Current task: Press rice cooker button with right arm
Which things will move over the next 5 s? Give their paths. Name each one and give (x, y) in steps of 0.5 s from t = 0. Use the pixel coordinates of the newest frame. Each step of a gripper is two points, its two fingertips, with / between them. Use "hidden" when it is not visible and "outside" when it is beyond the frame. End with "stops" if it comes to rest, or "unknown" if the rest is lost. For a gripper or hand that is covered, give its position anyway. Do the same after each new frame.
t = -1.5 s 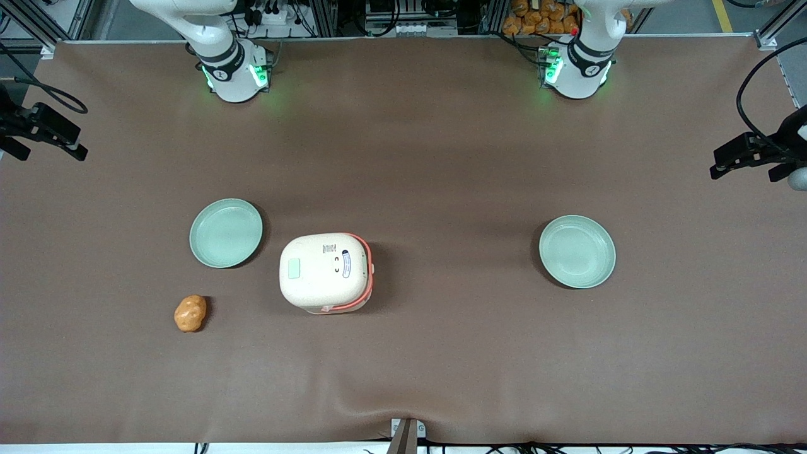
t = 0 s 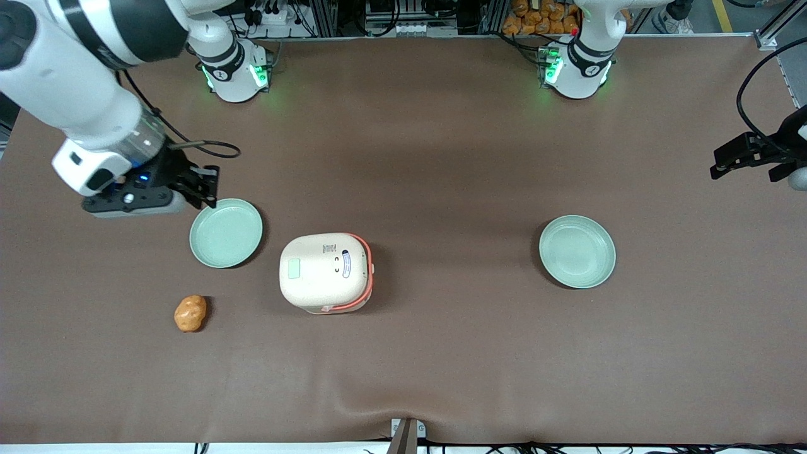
gripper: (201, 206)/(216, 204) (260, 235)/(260, 235) (282, 258)/(282, 258) (287, 264)/(287, 263) (290, 270)/(291, 270) (292, 273)/(292, 273) (293, 274)/(294, 274) (294, 274)/(294, 274) (277, 268)/(277, 268) (190, 245)/(204, 246) (66, 208)/(116, 210)

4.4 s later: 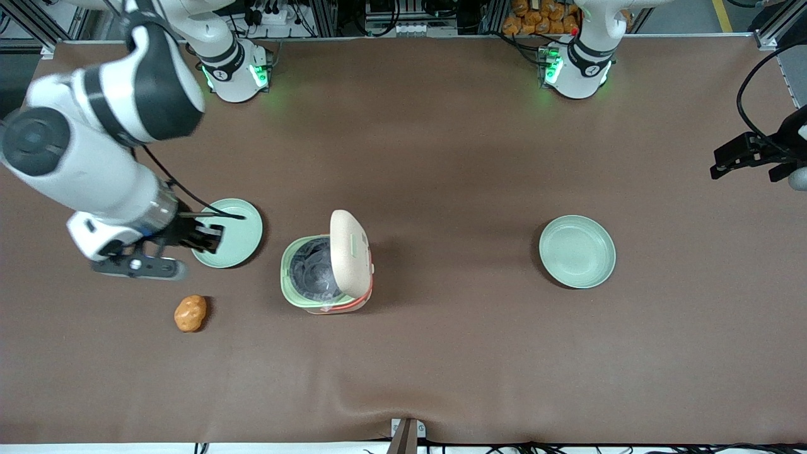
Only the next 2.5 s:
gripper: (204, 248)/(214, 249) (80, 213)/(127, 215) (40, 162)/(92, 165) (57, 134)/(107, 134) (72, 130)/(121, 129) (64, 128)/(115, 128)

